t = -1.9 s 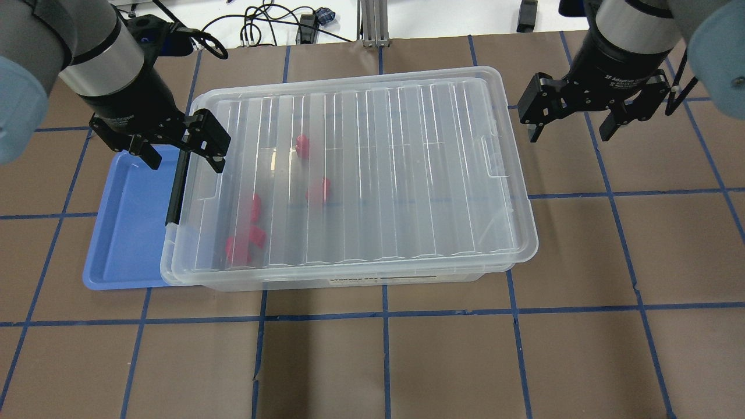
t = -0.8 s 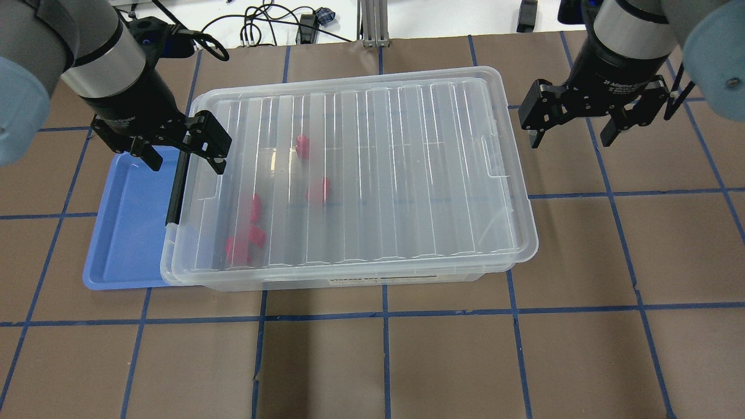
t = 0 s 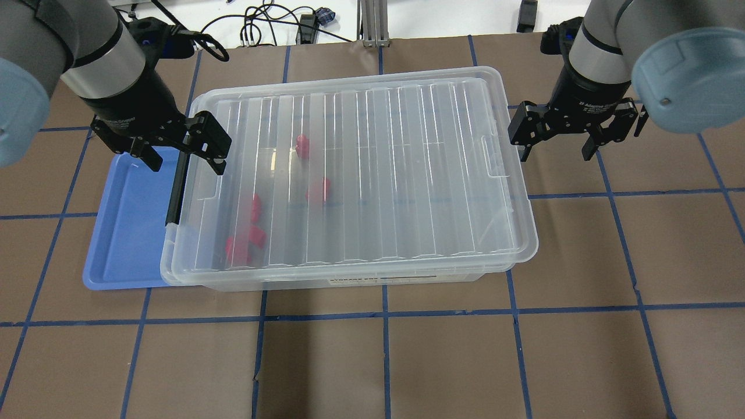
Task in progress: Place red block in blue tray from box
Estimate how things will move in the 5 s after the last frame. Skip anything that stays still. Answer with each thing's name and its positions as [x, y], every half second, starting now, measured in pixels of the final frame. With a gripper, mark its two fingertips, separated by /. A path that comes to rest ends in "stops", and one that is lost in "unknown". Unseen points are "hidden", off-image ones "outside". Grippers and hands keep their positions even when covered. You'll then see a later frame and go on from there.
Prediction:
clear plastic lid: [350, 172] [350, 172] [350, 172] [351, 172] [359, 171] [391, 169] [423, 168] [452, 166] [469, 165] [475, 165] [480, 165]
robot's left gripper: [163, 167]/[220, 169] [163, 167]/[220, 169] [164, 165]/[221, 167] [163, 164]/[220, 167] [163, 165]/[220, 167] [161, 164]/[219, 166] [161, 164]/[219, 166] [162, 164]/[220, 165] [162, 164]/[220, 165] [175, 164]/[230, 168] [201, 162]/[250, 165]
robot's right gripper: [520, 155]/[578, 154] [514, 150]/[569, 149] [507, 143]/[558, 141] [502, 146]/[550, 143] [510, 142]/[559, 139] [540, 138]/[589, 133] [570, 136]/[618, 129] [601, 137]/[648, 128] [624, 139]/[670, 127] [632, 139]/[679, 126] [642, 124]/[692, 112]

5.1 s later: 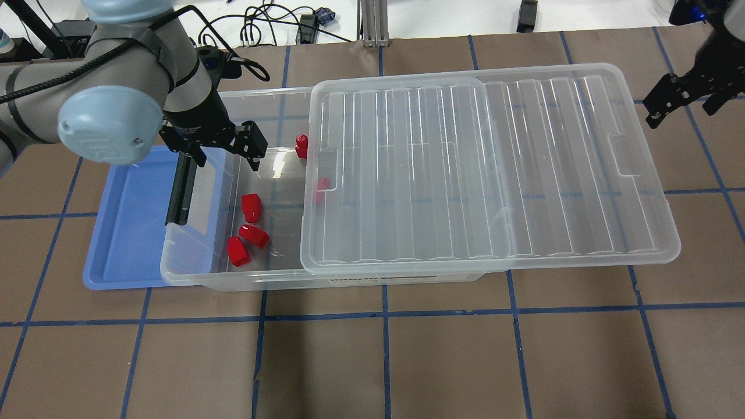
red block: [251, 207] [251, 207] [251, 207] [251, 207] [251, 207] [251, 207] [251, 207] [252, 206] [255, 203] [252, 189] [218, 174]
robot's left gripper: [205, 164]/[254, 167] [219, 177]/[265, 174] [218, 185]/[263, 182] [222, 193]/[265, 191] [234, 194]/[275, 193] [237, 204]/[278, 203] [241, 211]/[281, 209] [238, 212]/[277, 210] [251, 207]/[266, 207] [249, 194]/[264, 194] [237, 178]/[254, 177]
robot's right gripper: [646, 122]/[698, 109] [648, 121]/[708, 112] [627, 123]/[686, 116] [626, 130]/[685, 122] stops

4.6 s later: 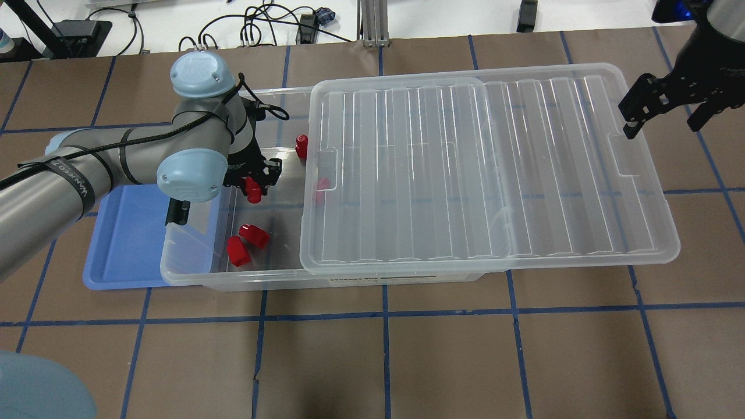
clear plastic lid: [482, 165] [482, 165] [482, 165] [482, 165] [482, 165] [482, 165] [479, 165] [464, 166] [449, 167] [430, 168] [391, 171]
red block: [251, 187] [213, 172] [174, 156] [132, 167] [135, 187] [145, 204] [155, 212] stops
robot's left gripper: [248, 193]/[263, 192] [235, 175]/[252, 174] [182, 158]/[201, 156] [126, 171]/[142, 171] [135, 190]/[149, 191] [141, 204]/[158, 206] [112, 178]/[152, 181] [142, 137]/[194, 139] [178, 129]/[238, 131] [151, 119]/[214, 119] [151, 130]/[212, 130]
robot's right gripper: [624, 132]/[682, 125] [624, 132]/[682, 125] [626, 132]/[685, 125] [641, 130]/[701, 124] [680, 124]/[741, 122] [676, 134]/[730, 133] [662, 147]/[713, 147] [641, 146]/[692, 144] [629, 148]/[679, 146] [593, 145]/[644, 144] [552, 146]/[602, 145]

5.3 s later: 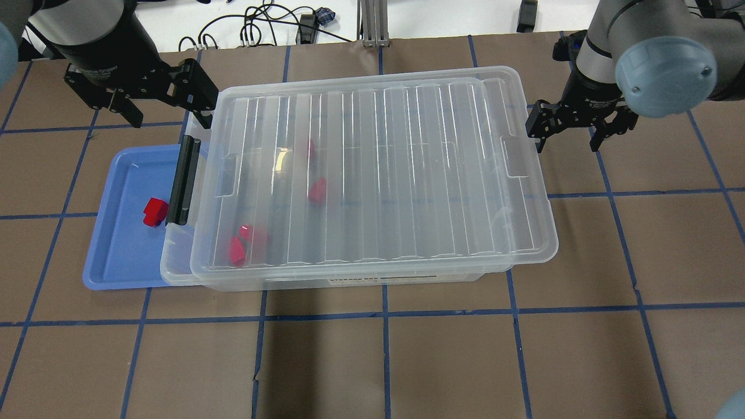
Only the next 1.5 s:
clear plastic lid: [370, 172] [351, 173] stops
robot's right gripper: [536, 148]/[586, 146] [517, 151]/[567, 150] [517, 146]/[568, 145] [527, 120]/[583, 121]

